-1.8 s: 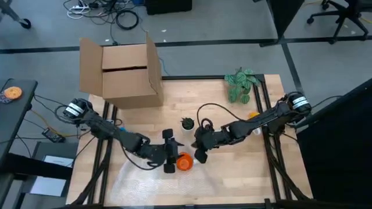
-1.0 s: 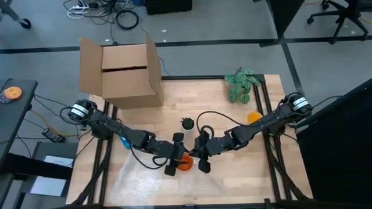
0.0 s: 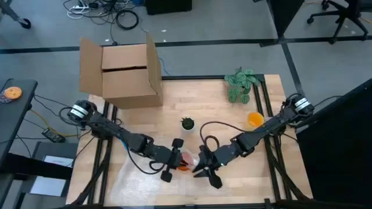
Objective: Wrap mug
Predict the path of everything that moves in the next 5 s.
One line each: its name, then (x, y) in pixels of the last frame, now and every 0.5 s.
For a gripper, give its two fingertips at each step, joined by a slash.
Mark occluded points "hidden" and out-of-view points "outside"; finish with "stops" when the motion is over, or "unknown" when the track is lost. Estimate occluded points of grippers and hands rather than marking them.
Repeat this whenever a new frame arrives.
red-orange mug: (184, 162) (184, 161) (183, 160) (183, 160) (183, 160) (183, 160) (184, 158) (184, 156) (182, 155) stops
bubble wrap sheet: (187, 170) (188, 170) (188, 171) (189, 171) (189, 171) (189, 171) (185, 169) (181, 168) (177, 167) (173, 166) (173, 166)
left gripper: (187, 166)/(188, 163) (188, 164)/(189, 161) (188, 163)/(189, 159) (188, 162)/(189, 158) (188, 162)/(189, 158) (188, 162)/(189, 158) (190, 160)/(190, 156) (190, 158)/(190, 154) (188, 157)/(188, 154) (186, 156)/(187, 153) (184, 159)/(186, 153)
right gripper: (193, 176)/(192, 172) (207, 174)/(205, 169) (221, 172)/(219, 166) (227, 163)/(226, 157) (221, 158)/(219, 153) (217, 157)/(217, 154) (212, 160)/(212, 158) (204, 159)/(204, 157) (194, 155)/(194, 153) (185, 150)/(185, 148) (184, 150)/(184, 148)

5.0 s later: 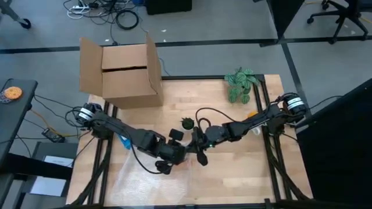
red-orange mug: (180, 154) (180, 154) (185, 149) (189, 144) (191, 143) (194, 144) (195, 145) stops
bubble wrap sheet: (173, 166) (173, 165) (184, 162) (191, 158) (194, 158) (196, 160) (198, 161) stops
left gripper: (184, 159)/(186, 153) (174, 158)/(176, 147) (180, 158)/(180, 149) (185, 153)/(185, 145) (189, 149)/(189, 141) (193, 147)/(192, 142) (195, 147)/(194, 144) stops
right gripper: (184, 150)/(184, 148) (182, 149)/(182, 147) (181, 149)/(181, 147) (185, 146)/(185, 144) (188, 144)/(188, 142) (191, 144)/(191, 142) (191, 145)/(191, 143) stops

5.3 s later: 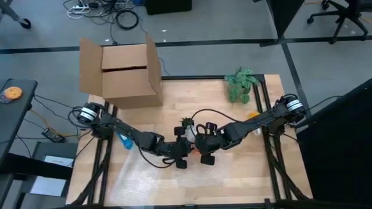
left gripper: (194, 149)/(194, 146) (195, 149)/(194, 146) (197, 150)/(197, 147) (198, 150)/(197, 147) (198, 149)/(197, 144) (194, 143)/(193, 138) (190, 136)/(189, 132) (191, 139)/(190, 134) (187, 138)/(186, 133) stops
right gripper: (194, 147)/(194, 143) (193, 148)/(193, 143) (193, 147)/(194, 142) (196, 141)/(198, 136) (196, 144)/(198, 139) (196, 144)/(197, 139) (196, 145)/(197, 139) (195, 141)/(196, 136) (195, 146)/(196, 141) stops

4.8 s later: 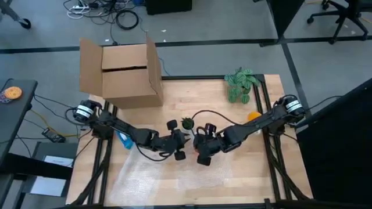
left gripper: (191, 139)/(189, 134) (182, 134)/(181, 129) (181, 134)/(180, 130) (182, 136)/(181, 132) (183, 138)/(182, 134) (183, 139)/(182, 135) (182, 140)/(181, 136) (179, 140)/(179, 135) (179, 140)/(178, 136) (185, 144)/(183, 139) (187, 144)/(186, 139)

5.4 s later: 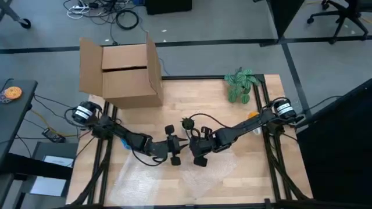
left gripper: (189, 144)/(188, 139) (190, 145)/(190, 140) (192, 146)/(191, 142) (193, 145)/(193, 141) (194, 140)/(192, 136) (191, 137)/(190, 132) (188, 138)/(187, 134) (187, 139)/(186, 134) (183, 138)/(182, 133) (183, 143)/(181, 138) (189, 151)/(188, 147)

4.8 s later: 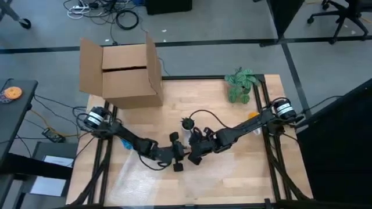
left gripper: (191, 152)/(189, 147) (187, 150)/(186, 146) (184, 148)/(183, 144) (186, 148)/(184, 144) (187, 148)/(186, 144) (188, 149)/(186, 144) (183, 147)/(182, 143) (177, 144)/(176, 140) (171, 158)/(171, 154) (168, 180)/(169, 176) (178, 190)/(180, 186)
right gripper: (189, 145)/(191, 140) (191, 144)/(193, 139) (192, 142)/(194, 138) (192, 142)/(193, 138) (191, 142)/(192, 138) (190, 142)/(192, 137) (189, 142)/(191, 137) (192, 142)/(194, 138) (194, 152)/(195, 147) (194, 178)/(194, 173) (195, 192)/(195, 183)

